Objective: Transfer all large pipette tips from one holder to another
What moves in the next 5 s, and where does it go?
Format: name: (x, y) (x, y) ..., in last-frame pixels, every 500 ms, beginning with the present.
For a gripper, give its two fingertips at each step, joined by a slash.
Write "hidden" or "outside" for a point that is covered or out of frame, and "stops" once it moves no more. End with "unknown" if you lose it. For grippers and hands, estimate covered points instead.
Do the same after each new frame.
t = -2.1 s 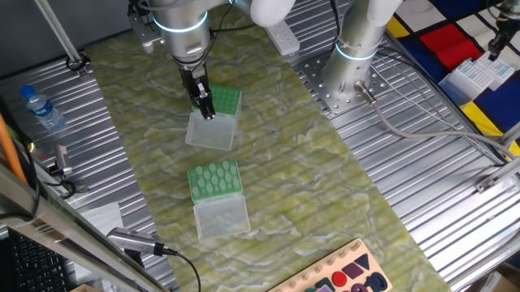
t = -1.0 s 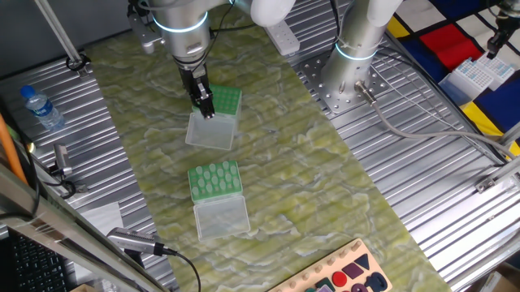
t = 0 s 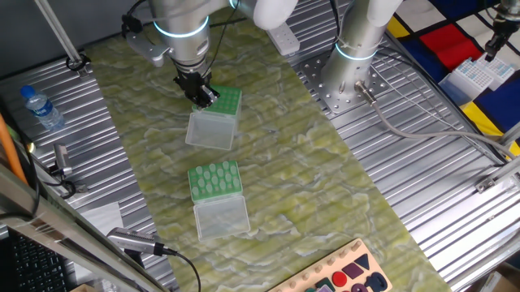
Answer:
gripper: (202, 108)/(201, 108) (201, 108)/(201, 108) (203, 107)/(203, 107) (202, 107)/(202, 107) (202, 108)/(202, 108) (199, 110)/(199, 110) (200, 109)/(200, 109) (199, 111)/(199, 111) (193, 142)/(193, 142) (191, 155)/(191, 155) (192, 154)/(192, 154)

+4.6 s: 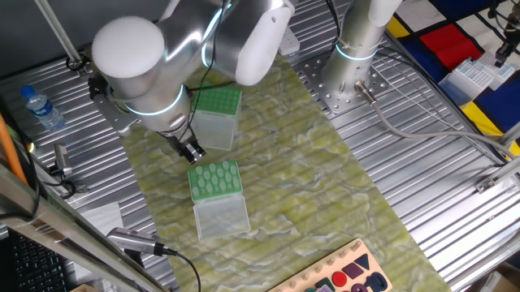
large clear pipette tip: (197, 194) (197, 194) (197, 194) (197, 194) (197, 194) hidden hidden hidden hidden (204, 188) (194, 181)
gripper: (192, 154)/(192, 154) (192, 154)/(192, 154) (189, 171)/(189, 171) (190, 179)/(189, 177) (194, 188)/(189, 183) (195, 192)/(191, 187) (197, 194)/(192, 189) (199, 193)/(194, 187) (197, 191)/(195, 189) (198, 183)/(195, 181) (188, 170)/(185, 168)

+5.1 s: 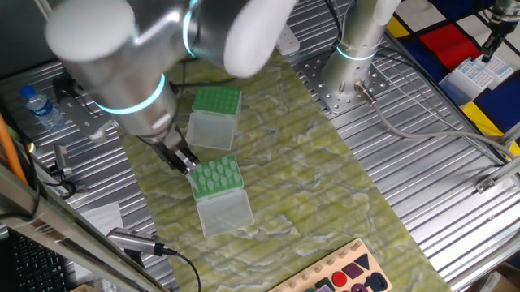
large clear pipette tip: (192, 179) (188, 168) (193, 147) (200, 124) (202, 116) (201, 116) (200, 117) (203, 108) (208, 93) (212, 85) (218, 80)
gripper: (187, 168)/(184, 165) (183, 156)/(180, 153) (184, 139)/(181, 137) (194, 111)/(191, 109) (193, 114)/(190, 112) (196, 114)/(193, 111) (194, 114)/(192, 112) (195, 96)/(192, 95) (204, 74)/(201, 73) (211, 69)/(208, 68) (218, 64)/(215, 63)

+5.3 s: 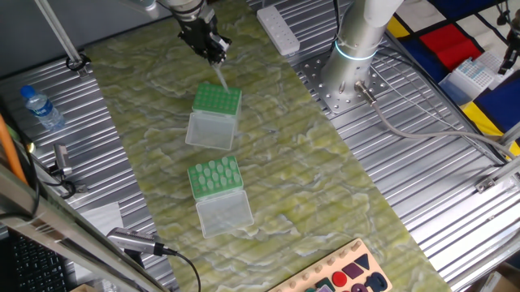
large clear pipette tip: (221, 77) (222, 78) (221, 78) (221, 78) (223, 77) (225, 75) (227, 75) (228, 75) (230, 77) (230, 78) (233, 84)
gripper: (217, 64)/(214, 63) (219, 64)/(216, 63) (218, 64)/(215, 63) (218, 65)/(215, 63) (221, 63)/(218, 61) (223, 61)/(220, 60) (225, 61)/(222, 60) (226, 62)/(223, 61) (228, 64)/(225, 62) (227, 65)/(225, 64) (229, 68)/(227, 66)

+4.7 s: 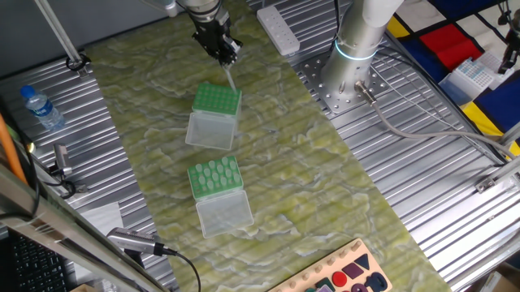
large clear pipette tip: (230, 78) (235, 88) (237, 92) stops
gripper: (228, 66)/(225, 64) (230, 68)/(227, 66) (232, 70)/(224, 66) (232, 70)/(224, 66) (232, 70)/(224, 66) (232, 70)/(224, 66) (233, 71)/(223, 66) (217, 96)/(215, 94) (209, 118)/(209, 118) stops

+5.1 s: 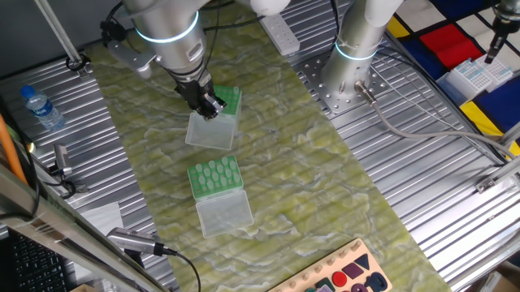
gripper: (209, 118)/(209, 118) (206, 135)/(206, 135) (204, 144)/(204, 144) (205, 139)/(205, 139) (204, 140)/(204, 140) (200, 146)/(200, 146) (200, 159)/(195, 154) (198, 167)/(193, 161) (197, 171)/(193, 165) stops

